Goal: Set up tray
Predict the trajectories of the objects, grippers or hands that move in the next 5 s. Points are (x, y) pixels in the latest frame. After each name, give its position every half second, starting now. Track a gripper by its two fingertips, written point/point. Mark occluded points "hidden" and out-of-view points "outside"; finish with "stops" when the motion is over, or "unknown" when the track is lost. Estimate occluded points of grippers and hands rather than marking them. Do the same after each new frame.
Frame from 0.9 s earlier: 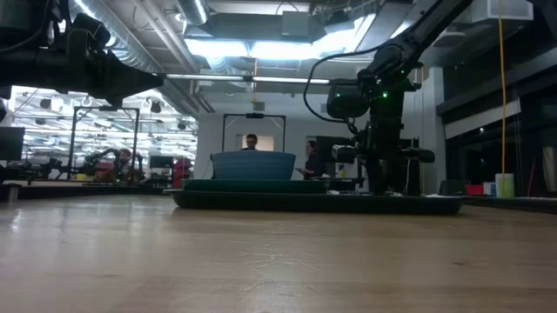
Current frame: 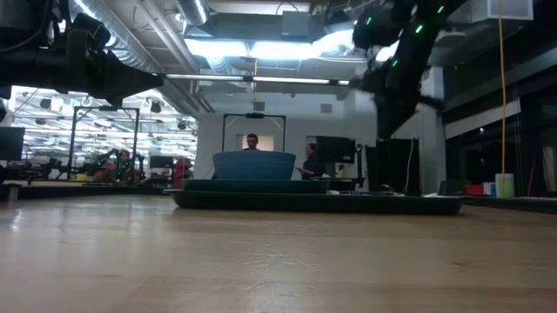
robot's left gripper: (162, 83)/(161, 83) (157, 106)/(157, 106) (159, 74)/(159, 74) (159, 66)/(159, 65) stops
robot's right gripper: (379, 141)/(383, 142) (398, 110)/(398, 110) (397, 119)/(398, 119) (413, 114)/(413, 114) (423, 113)/(423, 113) (430, 108)/(429, 108) (436, 129)/(436, 129) (437, 120)/(437, 120) (457, 85)/(456, 85) (456, 77)/(455, 77) (456, 77)/(455, 77)

